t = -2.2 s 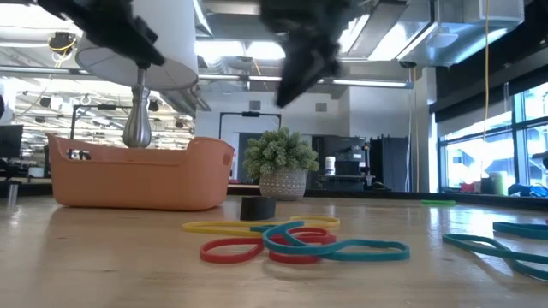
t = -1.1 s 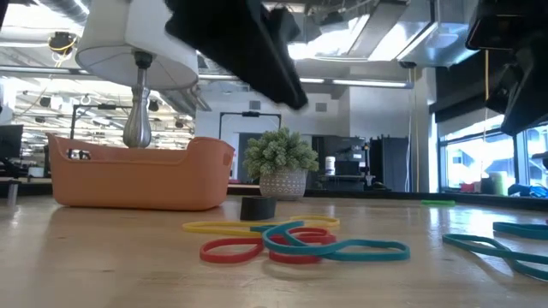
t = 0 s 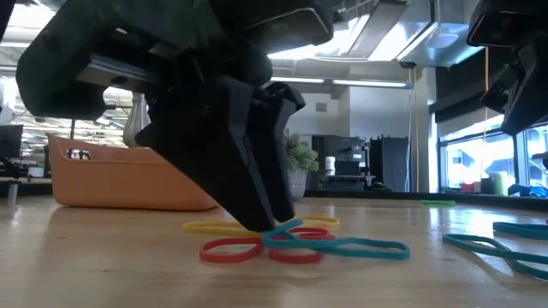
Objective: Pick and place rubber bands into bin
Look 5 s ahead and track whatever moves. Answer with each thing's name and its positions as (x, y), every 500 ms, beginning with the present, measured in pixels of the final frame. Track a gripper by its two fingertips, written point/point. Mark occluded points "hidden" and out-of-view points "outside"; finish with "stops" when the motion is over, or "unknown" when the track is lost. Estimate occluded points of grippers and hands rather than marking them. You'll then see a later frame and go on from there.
teal rubber band: (329, 242) (334, 234) (330, 233) (325, 167) hidden (190, 120) hidden (178, 151) hidden hidden hidden
robot's left gripper: (287, 219)/(269, 231) (290, 239)/(276, 251) (286, 227)/(286, 227) (275, 70)/(275, 70) (200, 4)/(200, 4) (157, 95)/(157, 95) (192, 145)/(191, 145) (183, 158)/(180, 158) (164, 134)/(159, 132) (170, 109)/(170, 109) (162, 106)/(162, 106)
robot's right gripper: (513, 132)/(512, 133) (512, 130)/(510, 132) (511, 130)/(509, 132) (508, 131)/(505, 133) (501, 132)/(499, 133) (484, 129)/(482, 130) (465, 132)/(463, 133) (465, 132)/(464, 133) (464, 131)/(463, 132) (459, 126)/(458, 128) (431, 124)/(431, 124)

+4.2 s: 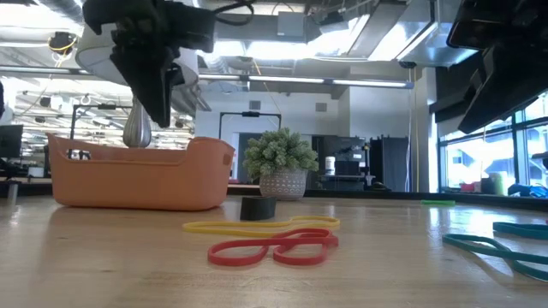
small red rubber band: hidden hidden hidden hidden hidden (533, 209) (463, 138) hidden hidden hidden hidden
robot's left gripper: (164, 127)/(161, 125) (179, 103)/(179, 103) (157, 90)/(157, 90) (154, 66)/(154, 66) (148, 69)/(148, 69) (148, 70)/(148, 69) (152, 69)/(152, 69) stops
robot's right gripper: (465, 131)/(463, 132) (444, 124)/(444, 125) (465, 142)/(466, 142) outside outside outside (472, 137)/(472, 137) (309, 59)/(309, 59) (181, 103)/(181, 103) (199, 169)/(201, 169) (198, 156)/(208, 159)

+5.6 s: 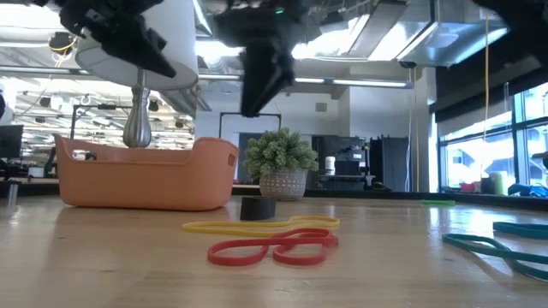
wide black rubber band: (258, 208) (258, 208) (258, 208) (258, 208) (256, 208) (257, 208) (259, 209) (259, 209) (256, 208) (247, 206) (263, 164)
robot's left gripper: (173, 75)/(173, 75) (239, 67)/(239, 67) (272, 121)/(271, 120) (273, 189)/(269, 192) (265, 211)/(260, 214) (272, 200)/(272, 200) (284, 173)/(283, 173) (268, 183)/(262, 186) (266, 201)/(260, 205) (261, 204)/(261, 205) (275, 162)/(275, 162)
robot's right gripper: (242, 115)/(247, 118) (369, 111)/(370, 118) (469, 144)/(466, 155) (473, 147)/(469, 159) (473, 147)/(468, 158) (473, 146)/(468, 158) (472, 146)/(468, 158) stops

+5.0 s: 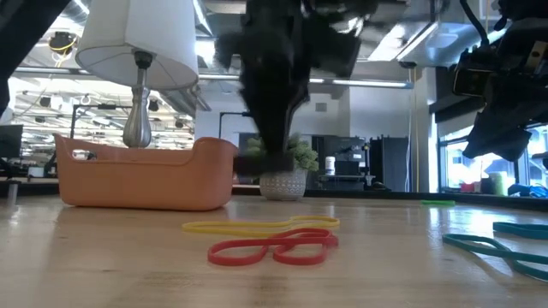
wide black rubber band: (263, 164) (241, 106) (205, 137) (177, 163) hidden hidden hidden hidden hidden hidden hidden
robot's left gripper: (275, 162)/(275, 162) (252, 107)/(252, 107) (185, 137)/(185, 137) (180, 156)/(175, 157) (176, 101)/(171, 100) (152, 70)/(152, 70) stops
robot's right gripper: (470, 143)/(466, 155) (465, 141)/(463, 154) (438, 133)/(441, 146) (413, 111)/(418, 126) (406, 121)/(412, 136) (360, 105)/(366, 115) (381, 135)/(391, 136) (434, 190)/(444, 189) (449, 210)/(456, 210) (440, 188)/(440, 188) (422, 156)/(422, 156)

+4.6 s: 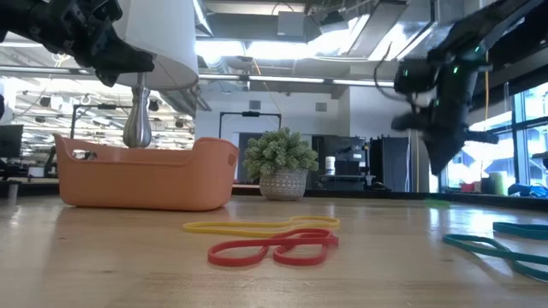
green rubber band: (438, 203) (438, 203) (438, 204) (417, 180) (314, 90) (230, 123) (189, 149) hidden hidden hidden hidden
robot's left gripper: (152, 68)/(152, 68) (152, 68)/(152, 68) (152, 68)/(152, 68) (152, 68)/(152, 68) (152, 68)/(152, 68) (152, 68)/(152, 68) (151, 67)/(151, 67) (151, 68)/(151, 68) (146, 71)/(146, 71) (170, 69)/(170, 68) (252, 87)/(252, 87)
robot's right gripper: (432, 177)/(432, 177) (423, 158)/(424, 159) (440, 200)/(453, 200) (422, 192)/(423, 192) (308, 67)/(308, 67) (215, 99)/(215, 99) (188, 159)/(189, 159) (183, 146)/(195, 152) (190, 79)/(198, 87) (276, 84)/(277, 87) (433, 113)/(432, 117)

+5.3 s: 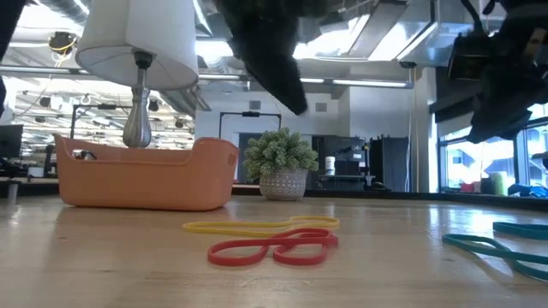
yellow rubber band: (261, 226) (261, 226) (261, 226) (262, 227) (263, 228) (263, 227) (265, 224) (270, 210) (304, 84) (251, 72) (184, 111)
robot's left gripper: (300, 112)/(300, 111) (280, 210)/(288, 210) (273, 227)/(274, 229) (333, 142)/(333, 141) (328, 108)/(329, 108) (310, 181)/(331, 177) (295, 232)/(315, 242) (318, 213)/(318, 213) (336, 63)/(336, 62) (261, 55)/(261, 55) (164, 94)/(164, 94)
robot's right gripper: (472, 137)/(471, 142) (479, 150)/(478, 154) (478, 149)/(477, 153) (476, 147)/(475, 150) (462, 137)/(461, 142) (462, 137)/(460, 141) (462, 139)/(460, 143) (467, 138)/(465, 142) (466, 137)/(464, 141) (443, 119)/(442, 125) (416, 100)/(416, 106)

